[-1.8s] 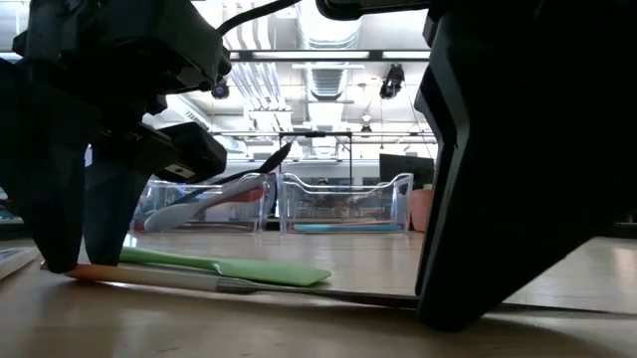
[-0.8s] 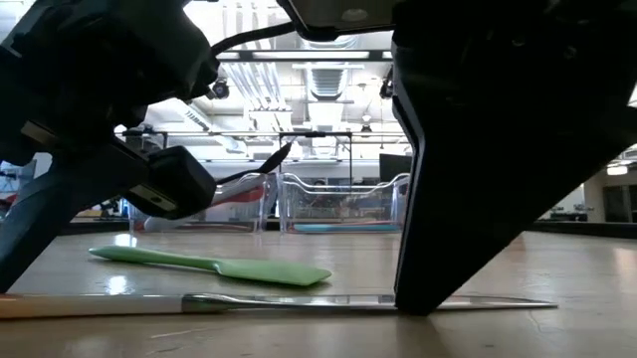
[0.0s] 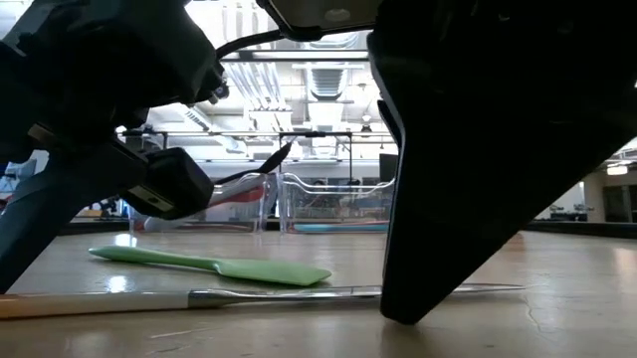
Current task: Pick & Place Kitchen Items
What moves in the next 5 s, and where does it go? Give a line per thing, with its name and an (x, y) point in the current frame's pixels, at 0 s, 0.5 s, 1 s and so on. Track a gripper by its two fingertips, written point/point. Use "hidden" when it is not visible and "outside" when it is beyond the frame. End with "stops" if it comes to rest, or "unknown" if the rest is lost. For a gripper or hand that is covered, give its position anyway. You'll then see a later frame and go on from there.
knife with orange and white handle: (257, 297) (255, 296) (255, 296) (255, 296) (254, 296) (253, 296) (253, 296) (251, 308) (247, 326) (263, 322) (311, 313)
robot's left gripper: outside (52, 318)/outside (75, 316)/outside outside outside outside outside (47, 356)/outside (87, 343)/outside outside outside
robot's right gripper: (397, 324)/(396, 293) (395, 332)/(394, 284) (398, 322)/(397, 278) (406, 317)/(403, 273) (411, 314)/(407, 270) (436, 301)/(426, 260) (461, 169)/(451, 157) (474, 80)/(470, 79) (454, 43)/(455, 48) stops

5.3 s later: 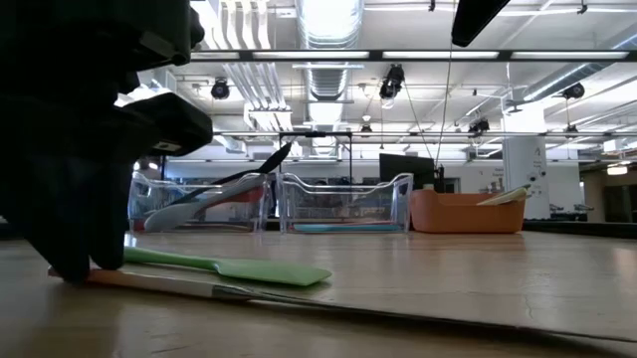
knife with orange and white handle: (340, 307) (335, 308) (330, 309) (326, 309) (325, 310) (323, 310) (322, 295) (320, 280) stops
green silicone spatula: (211, 266) (212, 265) (213, 265) (214, 265) (214, 265) (214, 265) (204, 262) (194, 259) (192, 260) (192, 259) (184, 254)
robot's left gripper: outside outside (97, 353)/outside (137, 305)/(68, 348) (164, 287)/(116, 324) (156, 320)/(98, 356) (148, 328)/outside (131, 338)/(98, 355) (131, 337)/(94, 355) (149, 318)/(87, 348) (110, 333)/(98, 338)
robot's right gripper: (458, 42)/(458, 47) (429, 5)/(429, 35) (450, 34)/(448, 55) (450, 35)/(448, 55) (452, 35)/(449, 56) stops

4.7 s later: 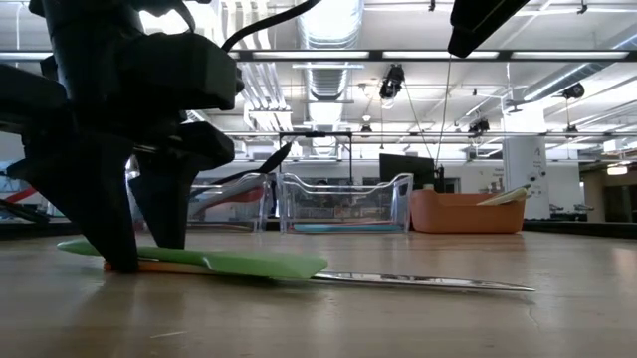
knife with orange and white handle: (320, 276) (316, 278) (303, 277) (274, 271) stops
green silicone spatula: (192, 259) (179, 251) (174, 233) (182, 200) (221, 196) (278, 163) (316, 110) (329, 130) (338, 166) (340, 201) (340, 216)
robot's left gripper: (139, 322)/(85, 347) (88, 341)/(82, 343) (90, 338)/(83, 340) (142, 215)/(138, 215) (162, 219)/(159, 219) (260, 171)/(258, 171) (307, 110)/(307, 110) (313, 135)/(314, 135) (333, 162)/(333, 161) (327, 206)/(327, 206) (327, 217)/(327, 217)
robot's right gripper: (457, 34)/(454, 57) (457, 34)/(454, 57) (460, 32)/(457, 57) (461, 32)/(457, 57) (454, 32)/(452, 55) (529, 113)/(522, 110) (577, 111)/(571, 111) (550, 146)/(549, 149) (550, 161)/(550, 163) stops

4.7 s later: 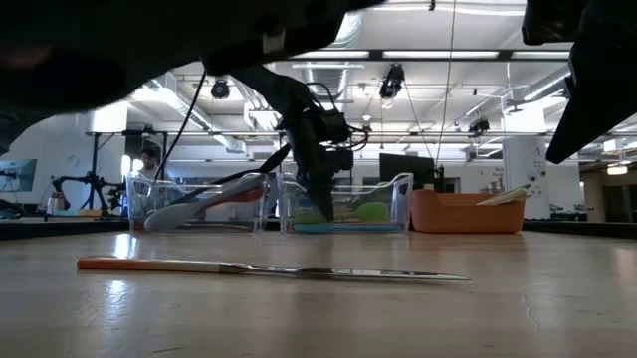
knife with orange and white handle: (274, 271) (274, 271) (274, 271) (274, 271) (274, 271) (274, 271) (274, 271) (268, 270) (255, 269) stops
robot's left gripper: (327, 217)/(327, 217) (328, 215)/(328, 216) (323, 192)/(326, 194) (321, 112)/(323, 108) (290, 40)/(278, 22) (176, 108)/(137, 95) (134, 217)/(82, 225) (143, 230)/(84, 235) (147, 232)/(87, 236) (152, 231)/(93, 235) (148, 237)/(88, 243)
robot's right gripper: (550, 161)/(551, 163) (550, 161)/(551, 163) (551, 161)/(552, 164) (549, 158)/(550, 162) (533, 114)/(533, 123) (497, 30)/(495, 50) (438, 25)/(436, 52) (431, 182)/(428, 188) (405, 276)/(406, 268) (377, 272)/(382, 264) (375, 303)/(378, 290)

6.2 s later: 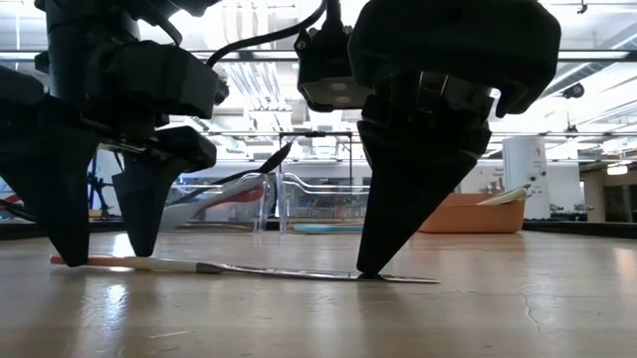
knife with orange and white handle: (245, 270) (252, 270) (253, 271) (253, 271) (254, 273) (255, 272) (253, 270) (215, 269) (191, 270) (197, 266) (198, 261)
robot's left gripper: (142, 252)/(78, 259) (120, 265)/(90, 270) (102, 276)/(91, 277) (93, 276)/(92, 277) (99, 276)/(99, 276) (123, 271)/(123, 271) (120, 272)/(120, 272) (12, 282)/(12, 282) (23, 273)/(3, 271) (83, 260)/(13, 261) (107, 239)/(51, 247)
robot's right gripper: (391, 317)/(391, 317) (385, 316)/(385, 316) (378, 296)/(378, 296) (347, 264)/(353, 264) (315, 281)/(332, 281) (313, 300)/(330, 295) (323, 292)/(334, 283) (341, 293)/(346, 285) stops

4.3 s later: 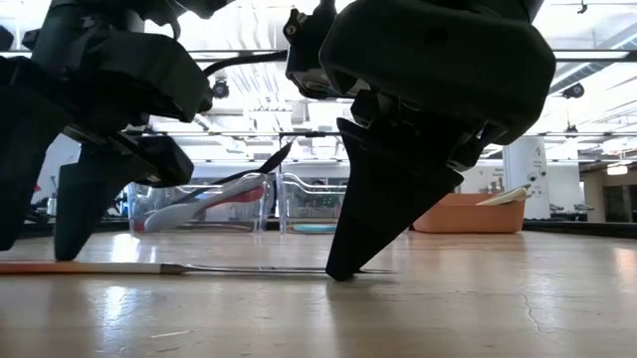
robot's left gripper: (60, 262)/outside (97, 251)/(38, 258) (127, 226)/(78, 237) (93, 272)/(37, 290) (87, 282)/(33, 291) (89, 282)/(57, 289) (89, 282)/(60, 289) (90, 283)/(61, 289) (89, 283)/(60, 289) (86, 283)/(57, 289) (71, 286)/(47, 290)
robot's right gripper: (341, 294)/(347, 287) (342, 295)/(347, 287) (342, 295)/(347, 287) (344, 297)/(349, 289) (344, 297)/(349, 290) (332, 285)/(338, 279) (280, 242)/(290, 239) (250, 240)/(277, 237) (253, 273)/(283, 260) (256, 273)/(283, 258) (261, 280)/(282, 267)

